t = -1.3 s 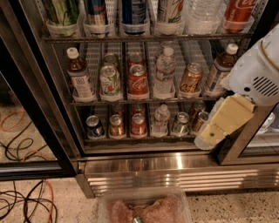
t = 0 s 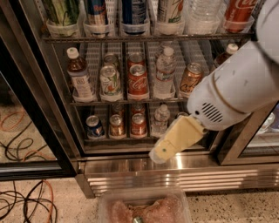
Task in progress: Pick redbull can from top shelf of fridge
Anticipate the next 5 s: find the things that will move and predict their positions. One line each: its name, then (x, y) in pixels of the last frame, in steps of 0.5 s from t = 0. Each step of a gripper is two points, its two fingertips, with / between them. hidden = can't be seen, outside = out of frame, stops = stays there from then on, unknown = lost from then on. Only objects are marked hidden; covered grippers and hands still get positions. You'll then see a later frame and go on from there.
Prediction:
robot gripper with yellow fingers: (155, 158)/(190, 107) (141, 151)/(175, 108) (127, 144)/(160, 108) (118, 134)/(153, 102) (109, 123)/(146, 95) (98, 113)/(138, 87) (81, 99)/(123, 76) (69, 88)/(113, 68) (63, 79)/(110, 62) (57, 66)/(106, 54) (60, 57)/(107, 49)

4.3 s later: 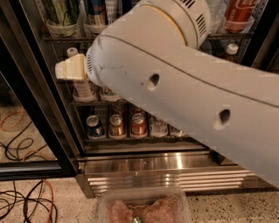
robot gripper with yellow fingers: (58, 71)/(107, 57) (58, 59)/(106, 50) (59, 53)/(106, 46) (57, 46)/(105, 40) (57, 37)/(105, 32) (60, 30)/(108, 25) (65, 22)/(111, 18) (64, 13)/(109, 9) (66, 10)/(111, 6) (71, 10)/(114, 7) (76, 11)/(116, 9)

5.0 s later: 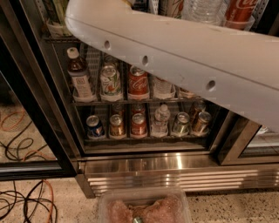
blue and silver Red Bull can: hidden hidden hidden hidden hidden hidden hidden hidden (98, 7) (105, 7) (106, 18)
robot gripper with yellow fingers: (76, 11)/(116, 9) (79, 11)/(115, 9) (82, 10)/(113, 9) (83, 9)/(110, 8) (85, 8)/(107, 7) (85, 7)/(107, 6) (85, 5)/(107, 4) (86, 2)/(108, 1) (88, 0)/(109, 0) (94, 0)/(117, 0) (94, 9)/(119, 10)

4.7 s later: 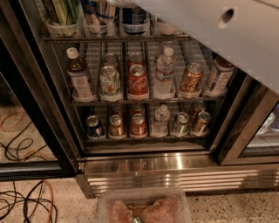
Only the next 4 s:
blue and silver Red Bull can: (107, 7) (106, 23) (104, 40) (91, 37) (96, 48) (100, 63) (99, 65) stops
robot gripper with yellow fingers: (96, 0)/(120, 0) (92, 14)/(118, 15) (88, 27)/(117, 30) (76, 24)/(105, 26) (80, 35)/(110, 38) (85, 50)/(114, 53) (83, 53)/(114, 56) stops

